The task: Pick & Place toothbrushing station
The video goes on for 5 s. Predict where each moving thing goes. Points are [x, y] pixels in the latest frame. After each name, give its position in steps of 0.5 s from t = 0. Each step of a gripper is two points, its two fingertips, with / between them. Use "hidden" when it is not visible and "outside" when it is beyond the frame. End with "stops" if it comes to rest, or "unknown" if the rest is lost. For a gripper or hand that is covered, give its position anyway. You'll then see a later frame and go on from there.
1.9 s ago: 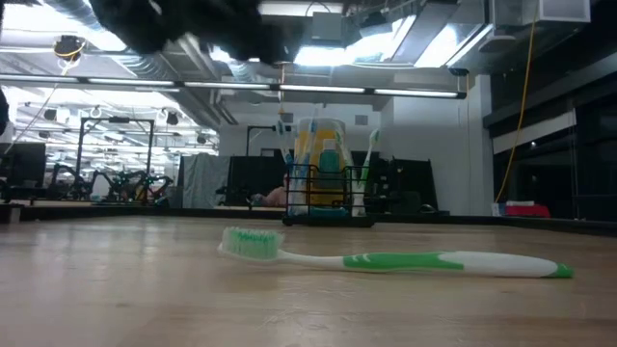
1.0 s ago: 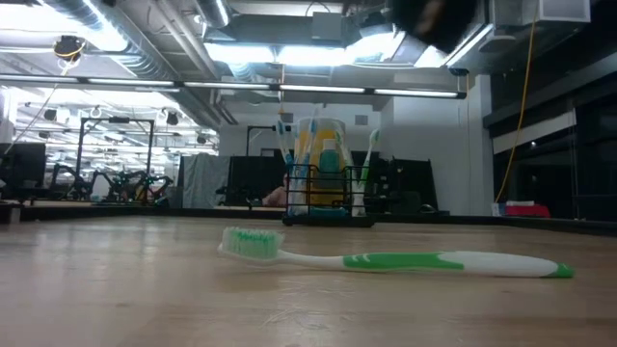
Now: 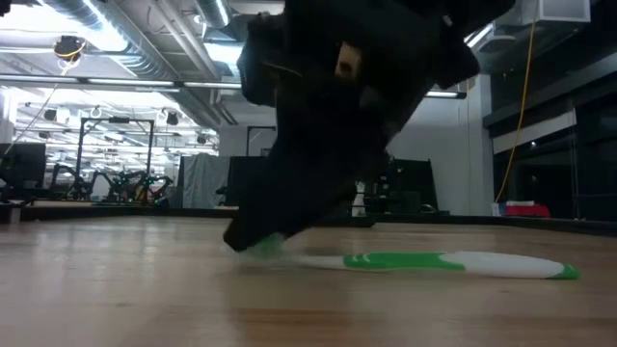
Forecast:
green and white toothbrush: [401, 259] [378, 205] [354, 151] [331, 97] [352, 105] [342, 123] [343, 133] [350, 164] stops
robot's left gripper: outside outside outside outside outside [180, 23]/[181, 18] [178, 20]/[179, 15] outside [79, 43]/[75, 37] [44, 144]/[51, 140] outside
robot's right gripper: [228, 243]/[236, 252] [245, 253]/[247, 254] [266, 69]/[268, 70] [302, 63]/[303, 63] [348, 59]/[348, 59] [333, 84]/[333, 84] [333, 99]/[334, 99] [334, 78]/[341, 86] outside outside outside

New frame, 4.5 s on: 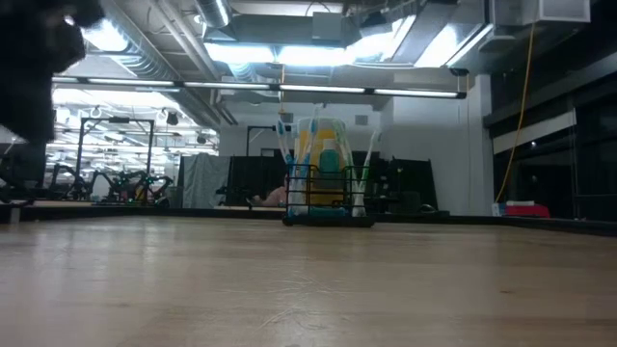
robot's left gripper: [44, 144]/[51, 140] outside outside outside outside/[8, 257] outside outside outside outside [149, 197]/[161, 195] [97, 197]/[130, 197]

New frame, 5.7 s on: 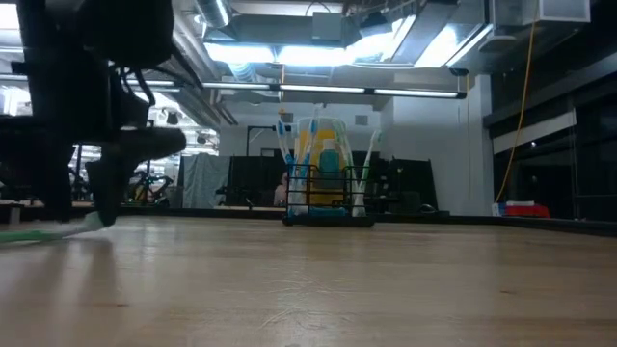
green and white toothbrush: [31, 233] [32, 233] [52, 233] [196, 166] [348, 96] [357, 103] [362, 115] [362, 127] [362, 129] [360, 136] [357, 148]
robot's left gripper: [68, 216]/[108, 221] [81, 231]/[106, 234] [107, 230]/[109, 230] [246, 136]/[248, 135] [362, 50]/[363, 50] [356, 55]/[357, 54] [370, 75]/[371, 74] [363, 80]/[364, 80] [369, 84]/[370, 84] [370, 87]/[372, 86] [364, 84]/[372, 82]

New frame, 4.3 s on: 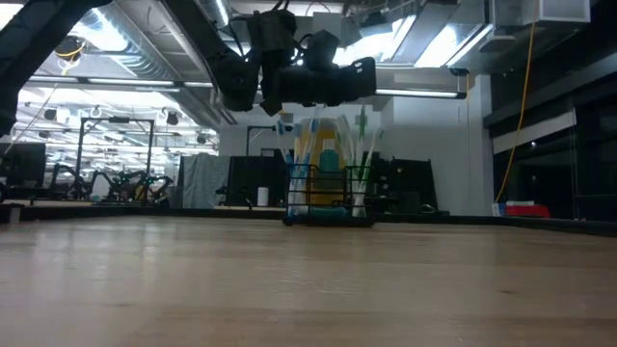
green and white toothbrush: [362, 130] [358, 142] [355, 155] [353, 162] stops
blue toothbrush in clear wrapper: hidden hidden hidden hidden hidden hidden hidden hidden [542, 224] [410, 152] [305, 96]
robot's left gripper: [370, 87]/[372, 86] [366, 88]/[373, 86] [358, 76]/[367, 73] [363, 33]/[373, 29] outside outside outside outside outside outside outside
robot's right gripper: outside outside outside outside outside outside outside outside outside [366, 40]/[366, 40] [333, 54]/[333, 54]

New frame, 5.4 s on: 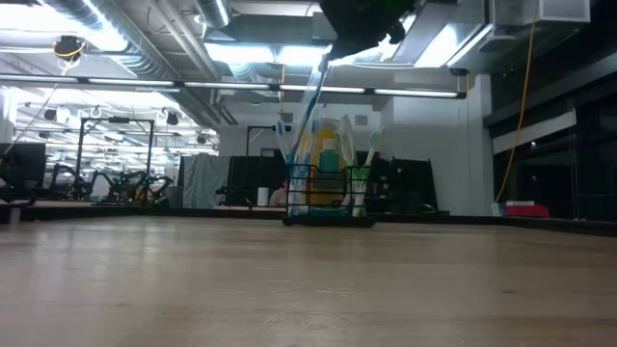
blue toothbrush in clear wrapper: [308, 105] [309, 120] [308, 141] [301, 154] [299, 159] stops
robot's left gripper: outside outside outside outside outside outside outside [214, 70]/[214, 67] [200, 120]/[202, 116] [191, 122]/[190, 115] [180, 99]/[179, 91]
robot's right gripper: [330, 59]/[331, 59] [332, 69]/[332, 69] [322, 96]/[322, 96] [305, 111]/[306, 111] [304, 102]/[314, 103] [342, 30]/[343, 48] [407, 32]/[406, 50] [424, 91]/[424, 103] [432, 122]/[435, 132] [432, 119]/[436, 129] [451, 75]/[452, 90]

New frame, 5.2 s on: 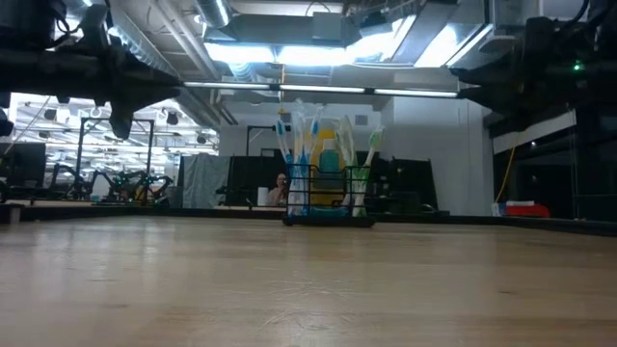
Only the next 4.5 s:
robot's left gripper: [181, 94]/[180, 86] [180, 105]/[180, 97] [160, 101]/[157, 91] [161, 100]/[157, 91] [173, 101]/[171, 100] [168, 96]/[163, 93] stops
robot's right gripper: [458, 78]/[459, 92] [458, 123]/[461, 133] [469, 86]/[464, 101] [470, 86]/[465, 101] [475, 85]/[466, 92] [505, 60]/[485, 75] stops

